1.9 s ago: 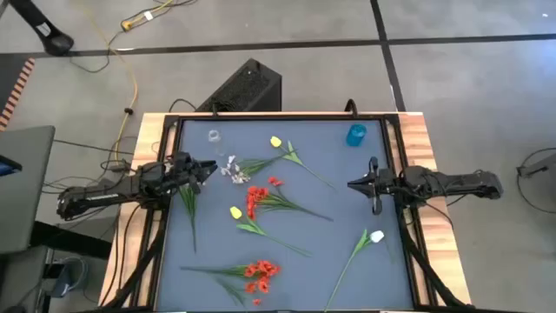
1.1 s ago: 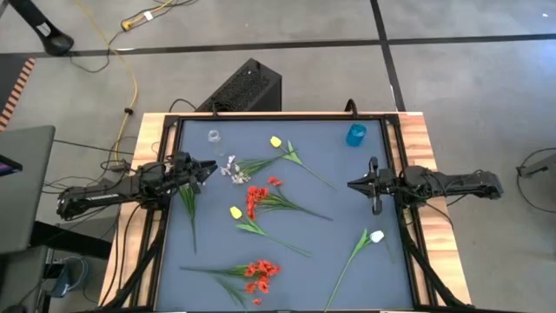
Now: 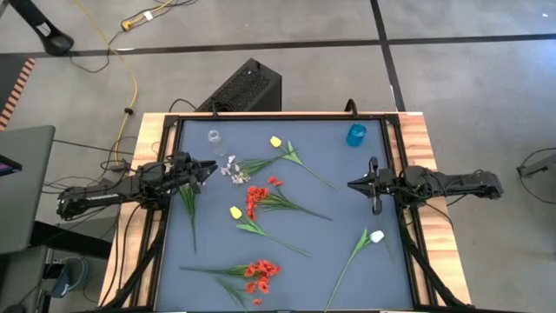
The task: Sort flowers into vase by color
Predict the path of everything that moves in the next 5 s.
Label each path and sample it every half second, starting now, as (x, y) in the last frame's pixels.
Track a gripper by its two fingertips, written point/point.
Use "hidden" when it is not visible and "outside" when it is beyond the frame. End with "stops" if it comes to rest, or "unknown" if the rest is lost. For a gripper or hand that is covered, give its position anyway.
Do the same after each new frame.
small white flower bunch: (248, 168) (248, 168) (248, 168) (248, 168) (248, 168) (248, 168) (248, 168) (248, 168) (248, 168) (247, 149) (245, 126)
robot's left gripper: (216, 163)/(217, 166) (216, 163)/(217, 166) (217, 165)/(217, 166) (214, 154)/(213, 157) (231, 160)/(232, 165) (229, 162)/(230, 169) (227, 158)/(230, 163) (224, 152)/(228, 156) (223, 151)/(227, 155) (223, 152)/(227, 156) (217, 148)/(220, 152)
robot's right gripper: (348, 186)/(348, 184) (348, 186)/(348, 184) (348, 185)/(348, 183) (362, 160)/(362, 158) (326, 167)/(325, 165) (284, 168)/(285, 166) (286, 161)/(286, 157) (286, 161)/(284, 153) (282, 159)/(281, 153) (280, 158)/(279, 157) (286, 150)/(286, 149)

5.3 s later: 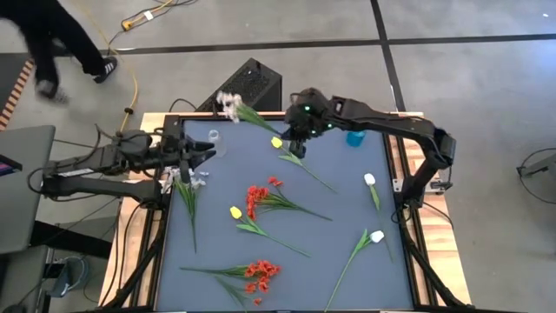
small white flower bunch: (244, 112) (242, 91) (238, 104) (231, 112) (228, 115) (221, 113) (211, 108) (200, 102) (199, 96) (203, 103) (206, 120)
robot's left gripper: (215, 147)/(217, 152) (228, 162)/(225, 166) (253, 161)/(251, 168) (250, 159)/(246, 169) (250, 145)/(248, 155) (249, 142)/(249, 148) (247, 148)/(247, 148) (218, 121)/(218, 122) (211, 112)/(211, 112) (214, 119)/(214, 119) (211, 129)/(216, 132)
robot's right gripper: (282, 139)/(282, 139) (257, 142)/(257, 142) (251, 158)/(251, 157) (251, 165)/(251, 164) (250, 163)/(250, 163) (250, 164)/(250, 163) (252, 172)/(250, 164) (255, 173)/(256, 164) (255, 179)/(257, 169) stops

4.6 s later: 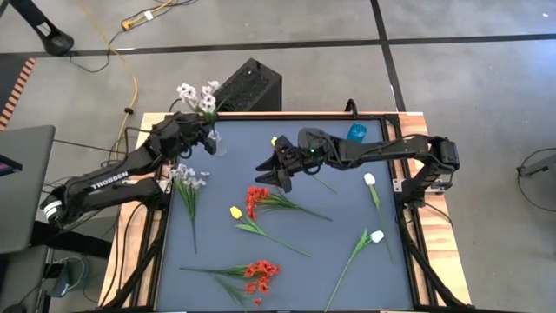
small white flower bunch: (203, 105) (207, 124) stops
large white flower bunch: (188, 195) (188, 195) (188, 195) (190, 196) (191, 197) (191, 197) (194, 197) (208, 198) (221, 192) (201, 183) (200, 169)
robot's left gripper: (214, 121)/(215, 121) (210, 131)/(216, 135) (205, 150)/(211, 156) (191, 177)/(194, 182) (187, 208)/(197, 213) (188, 213)/(199, 215) (192, 212)/(203, 214) (206, 216)/(206, 216) (227, 217)/(227, 217) (210, 210)/(210, 211) (229, 177)/(228, 177)
robot's right gripper: (255, 180)/(257, 170) (256, 183)/(257, 174) (263, 187)/(261, 178) (274, 179)/(270, 169) (275, 177)/(272, 166) (276, 174)/(273, 164) (277, 175)/(274, 165) (277, 175)/(274, 165) (276, 173)/(274, 163) (274, 170)/(273, 161) (269, 179)/(263, 166)

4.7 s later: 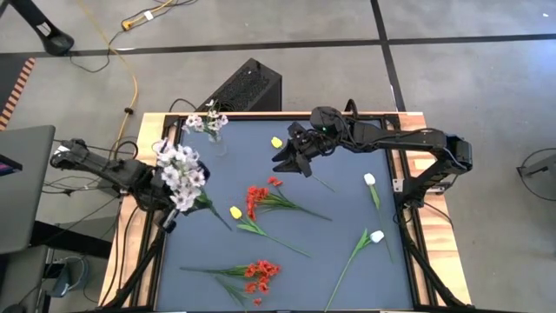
large white flower bunch: (186, 180) (210, 161) (233, 143) (217, 127) (223, 126) (238, 130) (241, 130) (242, 124) (246, 114) (273, 77) (248, 70)
robot's left gripper: (210, 203)/(210, 204) (233, 172)/(233, 173) (254, 169)/(254, 169) (233, 149)/(233, 149) (241, 151)/(241, 151) (255, 157)/(255, 157) (255, 153)/(255, 153) (255, 152)/(255, 152) (252, 150)/(253, 153) (218, 150)/(220, 158) (216, 164)/(219, 170)
robot's right gripper: (273, 170)/(273, 162) (261, 178)/(258, 162) (258, 187)/(255, 171) (257, 188)/(255, 172) (255, 172)/(254, 157) (253, 171)/(253, 155) (251, 167)/(252, 151) (251, 162)/(251, 155) (252, 154)/(252, 153) (259, 110)/(259, 109) (236, 99)/(236, 98)

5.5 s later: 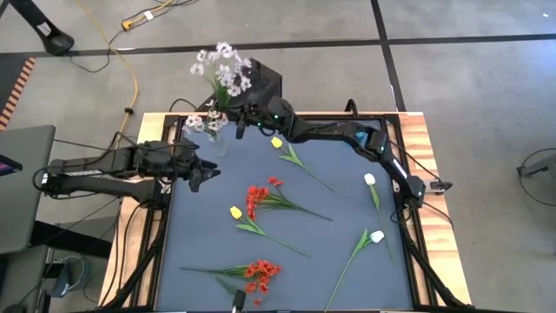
large white flower bunch: (222, 77) (224, 78) (224, 83) (217, 92) (214, 94) (209, 94) stops
robot's left gripper: (217, 166)/(220, 171) (219, 166)/(223, 171) (223, 171)/(227, 176) (224, 172)/(227, 177) (224, 172)/(227, 177) (224, 173)/(227, 178) (224, 173)/(227, 178) (224, 173)/(227, 178) (225, 172)/(227, 179) (232, 191)/(232, 199) (242, 177)/(243, 186)
robot's right gripper: (221, 106)/(222, 105) (223, 104)/(223, 104) (221, 109)/(222, 108) (217, 122)/(217, 121) (221, 119)/(221, 119) (212, 120)/(212, 120) (214, 125)/(217, 121) (220, 130)/(226, 120) (265, 152)/(267, 141) (325, 177)/(334, 170) (363, 206)/(376, 202)

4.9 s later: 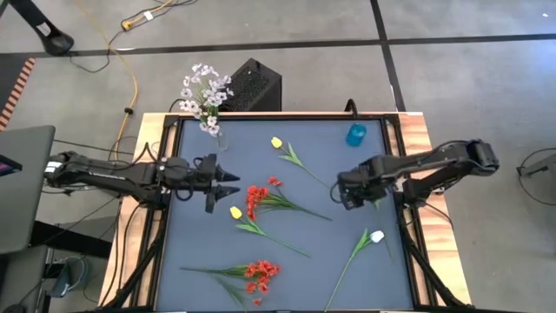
white tulip: (378, 208) (378, 208) (378, 208) (377, 208) (362, 183) (315, 147) (274, 153) (253, 159) (247, 157) (246, 152) (206, 130)
white tulip: (355, 256) (355, 256) (355, 256) (355, 256) (342, 251) stops
robot's left gripper: (240, 179)/(240, 188) (246, 180)/(247, 188) (247, 182)/(248, 189) (247, 183)/(248, 191) (247, 188)/(247, 195) (248, 185)/(248, 192) (248, 166)/(246, 172) (259, 178)/(258, 185) (257, 182)/(257, 182) (257, 181)/(257, 181) (231, 156)/(231, 156)
robot's right gripper: (359, 204)/(371, 199) (372, 210)/(384, 205) (373, 214)/(386, 213) (372, 218)/(380, 217) (358, 200)/(359, 200) (319, 154)/(319, 153) (270, 169)/(270, 169) (249, 175)/(249, 175) (249, 175)/(249, 174) (253, 181)/(250, 176) (261, 179)/(254, 170)

